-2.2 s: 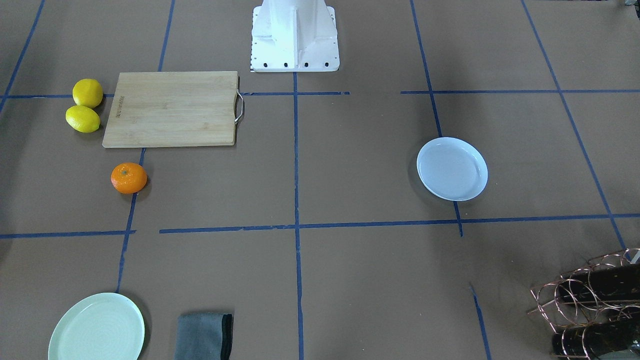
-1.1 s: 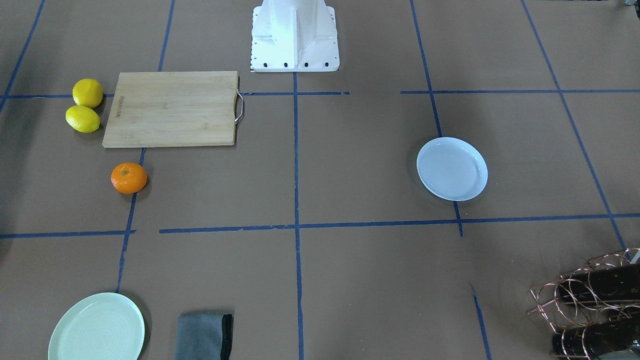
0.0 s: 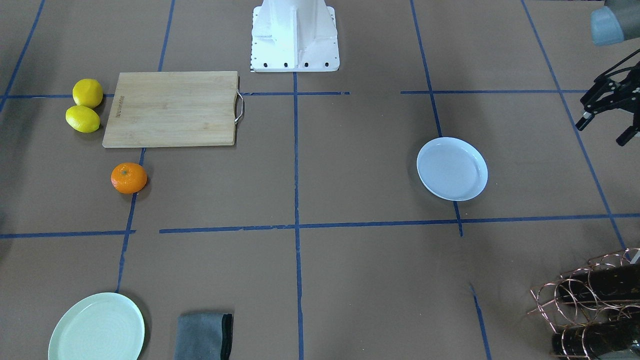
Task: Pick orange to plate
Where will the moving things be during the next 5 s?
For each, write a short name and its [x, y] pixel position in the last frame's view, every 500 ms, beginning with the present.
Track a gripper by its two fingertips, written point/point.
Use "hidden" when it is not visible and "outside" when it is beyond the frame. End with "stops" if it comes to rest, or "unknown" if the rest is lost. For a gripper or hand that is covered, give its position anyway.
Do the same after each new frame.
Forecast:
light blue plate: [452, 169] [452, 169] [452, 169] [452, 169] [448, 175] [421, 181] [379, 187] [335, 180] [293, 173] stops
robot's left gripper: [620, 144]/[582, 129] [553, 159]/[528, 155] [512, 168]/[490, 166] [489, 179]/[474, 178] [481, 179]/[478, 179] [470, 173]/[470, 173] [420, 187]/[419, 187] [347, 180]/[346, 180] [329, 173]/[328, 173] [330, 170]/[324, 170] [359, 164]/[326, 157]

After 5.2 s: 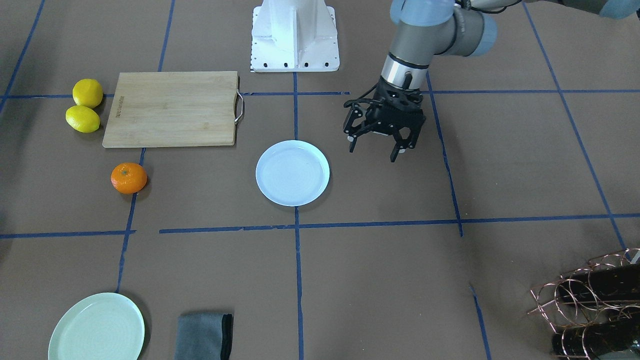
orange: [129, 178] [129, 178] [129, 178] [129, 178] [129, 178] [129, 178] [129, 178] [129, 178] [147, 178] [204, 179] [255, 179]
robot's left gripper: [392, 161]/[354, 152] [536, 163]/[492, 151] outside outside stops
robot's right gripper: outside outside outside [55, 157]/[9, 168] [112, 172]/[70, 178] [138, 174]/[98, 179] [144, 175]/[104, 180] [145, 177]/[107, 182] [148, 179]/[116, 184] [200, 182]/[168, 186] [275, 179]/[244, 180]

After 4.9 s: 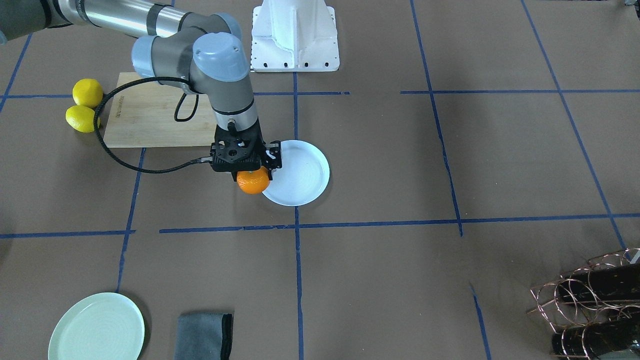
orange: [253, 179] [270, 176] [288, 174] stops
robot's right gripper: [268, 180]/[237, 181] [304, 179]/[275, 177] [307, 176]/[275, 174] [308, 174]/[270, 174] [215, 183]/[169, 192] [61, 191]/[7, 206] outside outside stops

